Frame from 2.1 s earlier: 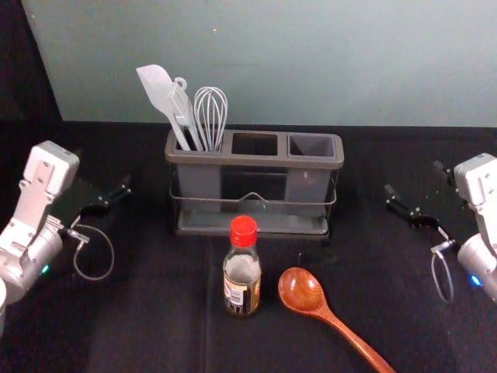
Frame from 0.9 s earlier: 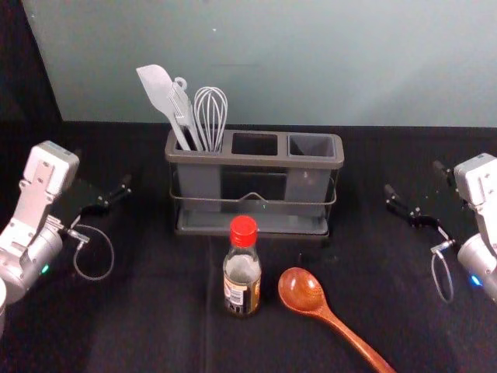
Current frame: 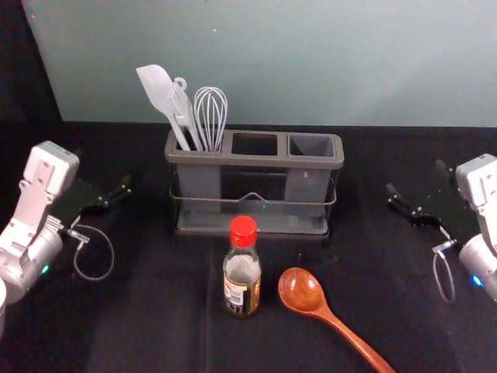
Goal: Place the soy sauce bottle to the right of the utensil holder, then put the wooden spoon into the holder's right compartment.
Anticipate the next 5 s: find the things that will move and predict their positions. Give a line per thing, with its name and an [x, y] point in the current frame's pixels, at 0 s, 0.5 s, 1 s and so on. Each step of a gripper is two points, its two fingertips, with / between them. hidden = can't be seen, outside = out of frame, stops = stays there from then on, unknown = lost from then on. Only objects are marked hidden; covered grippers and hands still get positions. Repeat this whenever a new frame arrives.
robot's right gripper: [390, 189]/[436, 166] [396, 187]/[443, 163] [410, 188]/[460, 164] [403, 206]/[449, 176] [346, 255]/[379, 214] [304, 277]/[331, 228] [276, 283]/[301, 233] [251, 273]/[276, 225] [229, 269]/[254, 221] [221, 259]/[246, 213] [215, 251]/[241, 205]

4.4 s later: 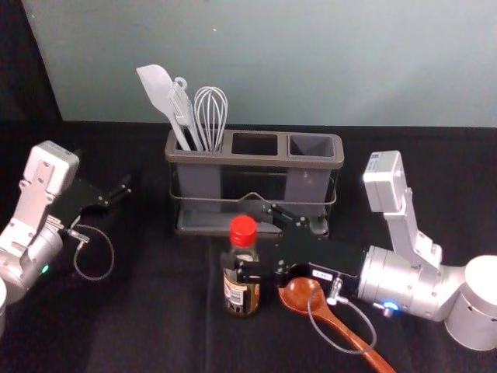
soy sauce bottle with red cap: [242, 268] [242, 268] [242, 268] [243, 267] [246, 261] [262, 250] [316, 241] [381, 231] [398, 216] [385, 193] [370, 179]
robot's right gripper: [223, 261]/[248, 216] [216, 253]/[242, 206] [214, 249]/[240, 203] [217, 242]/[236, 209] [222, 235]/[233, 217] [234, 221]/[245, 201] [307, 211]/[319, 191] [374, 201]/[387, 183] [392, 184]/[407, 169] [374, 159]/[389, 146] [357, 143]/[372, 132]

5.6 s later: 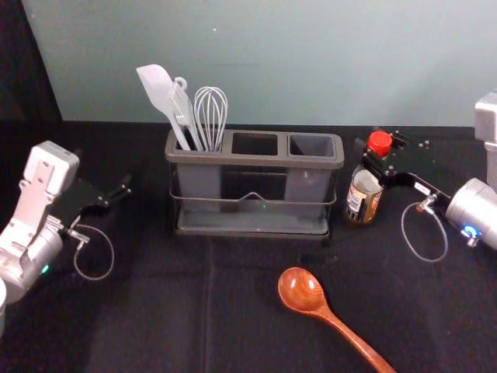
robot's right gripper: [357, 145]/[371, 135] [357, 147]/[372, 137] [352, 151]/[376, 134] [347, 156]/[383, 130] [351, 153]/[387, 126] [370, 143]/[411, 109] [326, 227]/[355, 180] [295, 296]/[318, 252] [290, 308]/[314, 268] [292, 305]/[317, 267] [287, 307]/[312, 270]

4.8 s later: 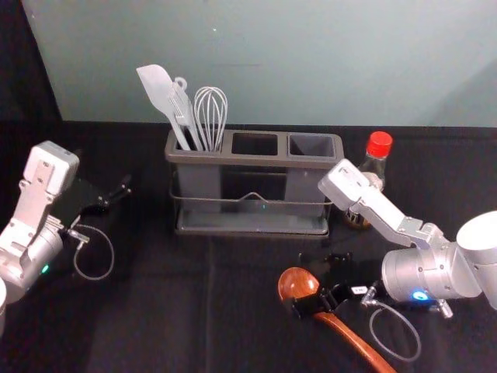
wooden spoon: [332, 319] [332, 319] [332, 319] [332, 318] [332, 318] [333, 317] [333, 312] [329, 259] [331, 182] [331, 108] [319, 61]
robot's right gripper: [288, 307]/[313, 270] [284, 308]/[309, 271] [284, 307]/[309, 270] [281, 309]/[305, 270] [280, 308]/[305, 269] [282, 306]/[303, 272] [282, 304]/[302, 271] [279, 235]/[304, 200] [288, 150]/[323, 116] [292, 65]/[336, 35] [284, 16]/outside

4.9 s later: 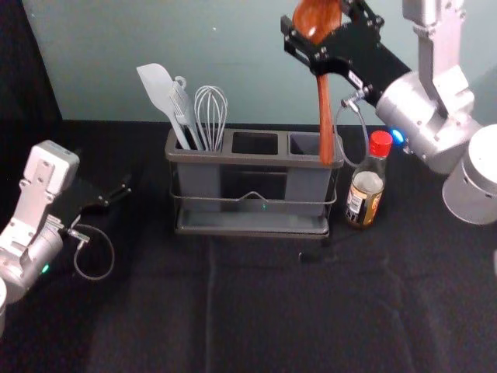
wooden spoon: [321, 65] [314, 46] [306, 59] [305, 86] [305, 113] [305, 129] [306, 137] [305, 143] [303, 146] stops
robot's right gripper: [285, 25]/outside [278, 8]/outside [270, 20]/outside [269, 46]/[309, 20] [269, 82]/[307, 56] [271, 99]/[309, 73] [273, 108]/[310, 82] [270, 111]/[313, 80] [270, 110]/[314, 80] [278, 88]/[325, 56] [298, 65]/[347, 32]

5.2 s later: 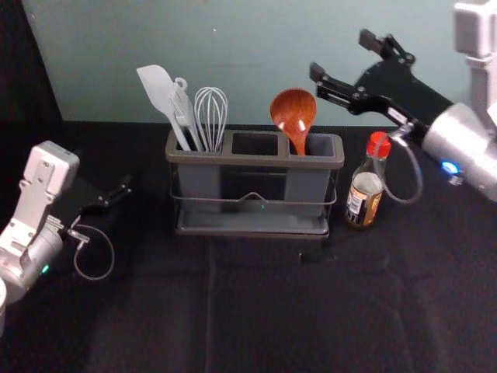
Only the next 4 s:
robot's right gripper: [315, 74]/[362, 41] [351, 133]/[394, 99] [357, 194]/[394, 162] [348, 212]/[385, 182] [343, 219]/[383, 190] stops

